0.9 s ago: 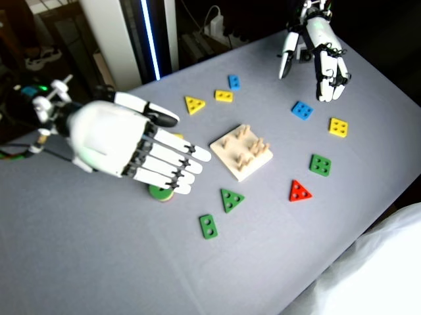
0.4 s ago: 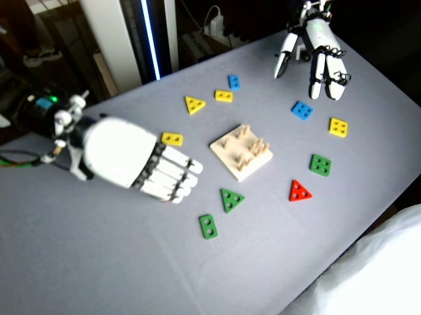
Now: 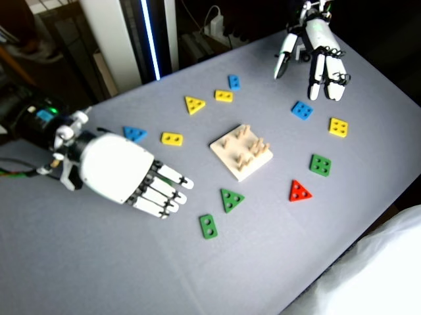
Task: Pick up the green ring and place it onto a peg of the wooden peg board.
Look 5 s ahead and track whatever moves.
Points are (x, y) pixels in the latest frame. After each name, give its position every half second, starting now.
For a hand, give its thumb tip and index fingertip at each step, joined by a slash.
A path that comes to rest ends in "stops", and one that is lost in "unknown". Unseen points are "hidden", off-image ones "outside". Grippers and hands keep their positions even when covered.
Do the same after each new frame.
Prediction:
left robot hand: (151, 175)/(191, 186) (150, 179)/(188, 191) (150, 182)/(182, 194) (151, 183)/(176, 193) (157, 178)/(180, 187) (184, 152)/(207, 158) (206, 130)/(227, 132) (219, 127)/(240, 127) (224, 128)/(245, 128) (225, 133)/(245, 133) (225, 138)/(245, 138)

